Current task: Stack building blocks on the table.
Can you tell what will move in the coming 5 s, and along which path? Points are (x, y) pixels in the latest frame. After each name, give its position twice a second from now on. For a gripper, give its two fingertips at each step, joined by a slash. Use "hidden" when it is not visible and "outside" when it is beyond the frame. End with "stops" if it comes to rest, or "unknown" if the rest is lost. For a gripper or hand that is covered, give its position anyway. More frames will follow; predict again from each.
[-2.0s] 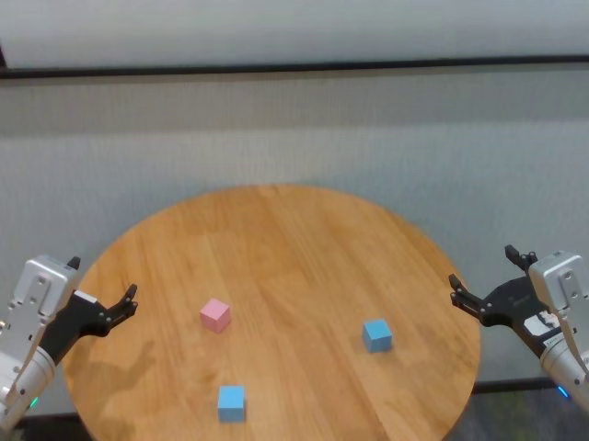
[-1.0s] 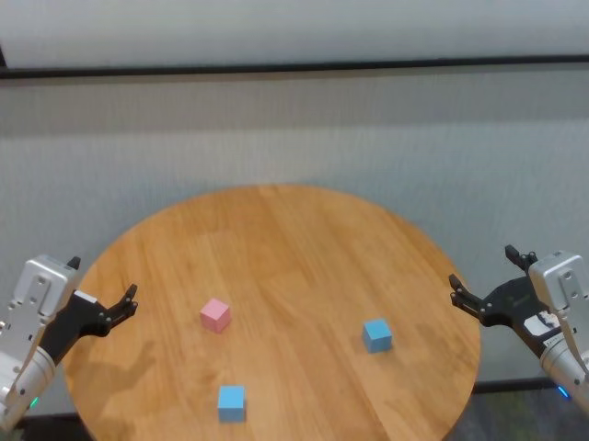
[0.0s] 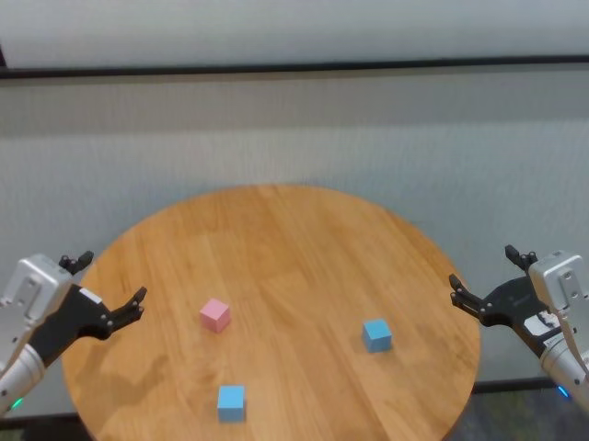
robot's left gripper: (89, 251)/(138, 285) (121, 280)/(162, 325) (169, 320)/(201, 372) (198, 334)/(226, 386) (206, 339)/(232, 389) (212, 355)/(236, 406) (217, 362)/(240, 413) (222, 363)/(244, 413) (226, 369)/(248, 418) stops

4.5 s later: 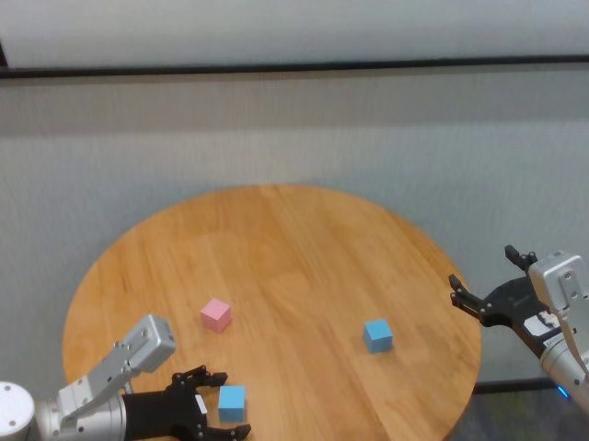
light blue cube: (231, 403) (231, 403) (231, 403) (229, 404) (221, 402) (222, 385) (241, 352) (261, 319) (275, 289) (278, 286) (273, 295)
robot's left gripper: (228, 372)/(250, 420) (230, 371)/(252, 418) (231, 372)/(253, 417) (235, 377)/(251, 411) (236, 377)/(247, 398) (235, 355)/(246, 373) (251, 299)/(264, 315) (272, 271)/(286, 285) (280, 267)/(295, 280) (281, 267)/(295, 279) (277, 275)/(291, 287)

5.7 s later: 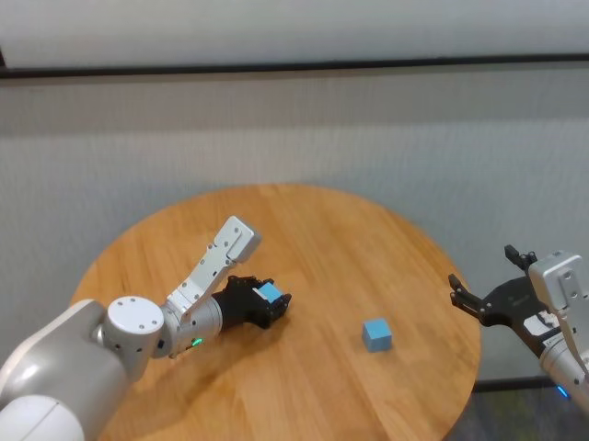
robot's left gripper: (272, 275)/(289, 289) (256, 254)/(285, 278) (208, 237)/(244, 267) (154, 238)/(193, 270) (140, 241)/(179, 274) (143, 241)/(182, 273) stops
robot's right gripper: (453, 279)/(504, 253) (453, 279)/(504, 253) (453, 279)/(504, 253) (452, 279)/(503, 253) (426, 277)/(476, 252) (389, 283)/(438, 264) (378, 306)/(427, 291) (369, 319)/(419, 303) (360, 325)/(410, 308) (358, 328)/(407, 313) (354, 330)/(404, 318)

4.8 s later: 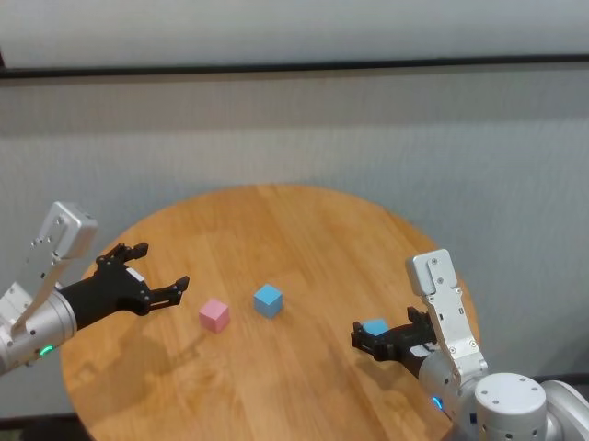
light blue cube: (376, 335) (376, 335) (376, 335) (376, 335) (376, 335) (379, 335) (381, 334) (374, 301) (364, 271) (336, 266) (305, 267)
robot's right gripper: (356, 329)/(406, 316) (352, 332)/(402, 320) (350, 329)/(399, 318) (349, 328)/(398, 319) (353, 333)/(397, 325) (359, 333)/(391, 329) (364, 328)/(384, 324) (355, 298)/(372, 292) (341, 274)/(356, 265) (318, 268)/(331, 259) (284, 271)/(298, 261)

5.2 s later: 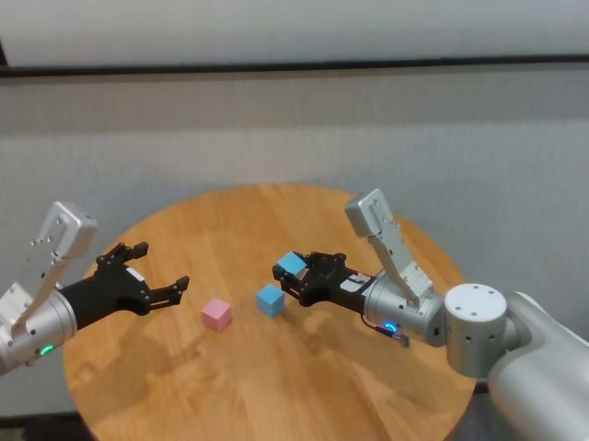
light blue cube: (292, 269) (283, 272) (272, 277) (269, 276) (271, 281) (271, 282) (271, 282) (270, 283) stops
robot's right gripper: (275, 272)/(288, 262) (264, 277)/(277, 267) (256, 279)/(269, 269) (252, 280)/(265, 270) (254, 285)/(267, 275) (256, 287)/(269, 277) (256, 286)/(269, 276) (254, 286)/(269, 275) (254, 278)/(277, 261) (297, 245)/(333, 222) (346, 246)/(388, 223)

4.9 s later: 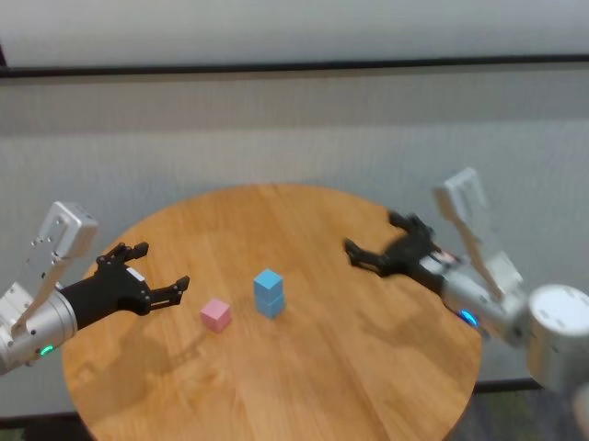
robot's left gripper: (145, 241)/(184, 273) (145, 241)/(184, 273) (151, 242)/(189, 274) (166, 247)/(204, 279) (158, 258)/(198, 287) (144, 271)/(184, 296) (145, 269)/(185, 292) (163, 270)/(202, 295) (179, 274)/(217, 301) (188, 277)/(225, 303) (194, 285)/(231, 311)
robot's right gripper: (340, 243)/(381, 219) (352, 251)/(394, 228) (350, 250)/(391, 227) stops

